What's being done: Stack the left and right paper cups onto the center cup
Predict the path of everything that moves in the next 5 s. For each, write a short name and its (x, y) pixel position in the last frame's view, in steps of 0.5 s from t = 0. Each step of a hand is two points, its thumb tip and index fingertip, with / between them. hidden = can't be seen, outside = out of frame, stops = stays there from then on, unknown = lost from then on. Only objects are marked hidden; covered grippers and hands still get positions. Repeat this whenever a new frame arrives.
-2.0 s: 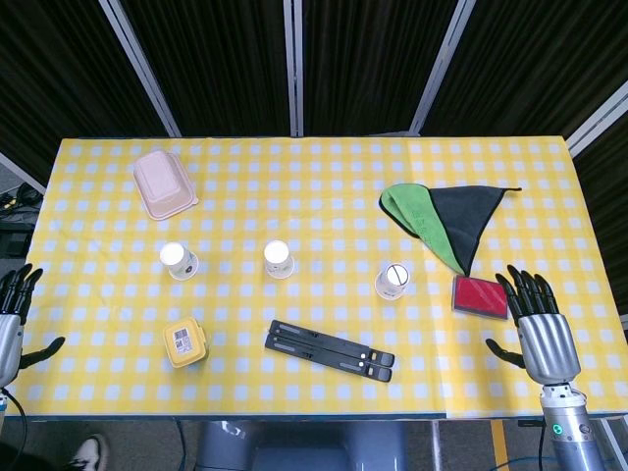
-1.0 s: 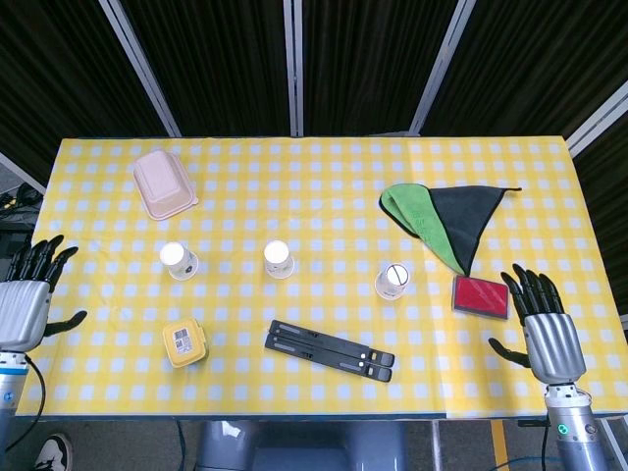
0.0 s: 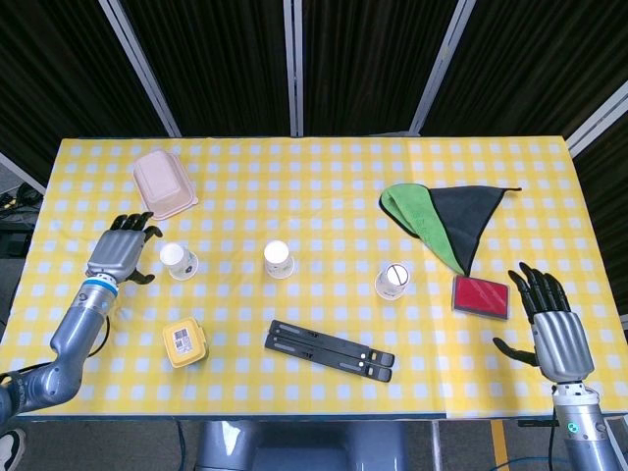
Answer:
white paper cup: (179, 261) (179, 261) (181, 260) (197, 248) (237, 240) (261, 244) (276, 250) (278, 255) stops
left robot hand: (154, 277)/(161, 235) (166, 273)/(173, 240) (170, 267)/(177, 240) (184, 257)/(192, 227) (224, 249)/(235, 219) (248, 251)/(261, 223) (264, 256)/(277, 229) (251, 270)/(267, 205) (130, 292)/(126, 222) (100, 323)/(90, 253) (99, 326)/(88, 257)
right robot hand: (495, 339)/(508, 271) (491, 339)/(505, 271) (491, 339)/(504, 272) (495, 337)/(510, 269) (497, 335)/(515, 266) (499, 334)/(519, 265) (500, 334)/(521, 264) (503, 333)/(522, 264) (491, 327)/(504, 259) (434, 309)/(428, 266) (404, 300)/(393, 263)

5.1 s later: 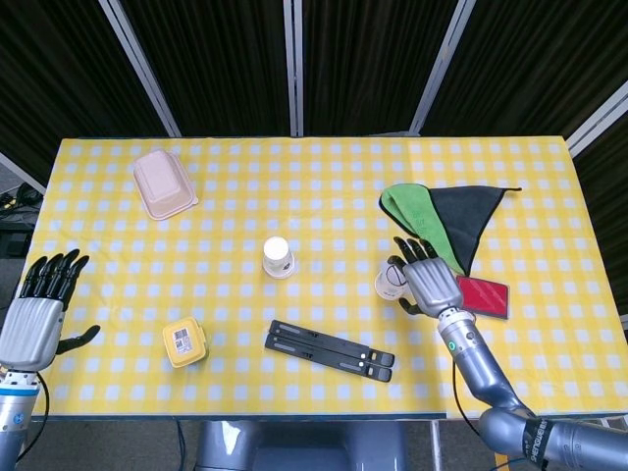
white paper cup with black line: (392, 282) (392, 282) (391, 281) (380, 274) (347, 252) (299, 243) (282, 250) (274, 252) stops
left robot hand: (99, 327)/(88, 257) (103, 327)/(93, 257) (105, 327)/(97, 257) (102, 325)/(91, 254) (95, 320)/(80, 250) (91, 317)/(76, 247) (89, 317)/(71, 245) (85, 316)/(66, 244) (86, 317)/(67, 245) (84, 317)/(66, 245) (86, 322)/(70, 251)
right robot hand: (400, 299)/(389, 262) (405, 293)/(392, 257) (403, 291)/(393, 259) (394, 282)/(385, 254) (364, 263)/(353, 232) (316, 253)/(303, 223) (297, 257)/(283, 232) (290, 260)/(275, 230) (292, 264)/(271, 215) (313, 264)/(295, 217) (389, 282)/(382, 227)

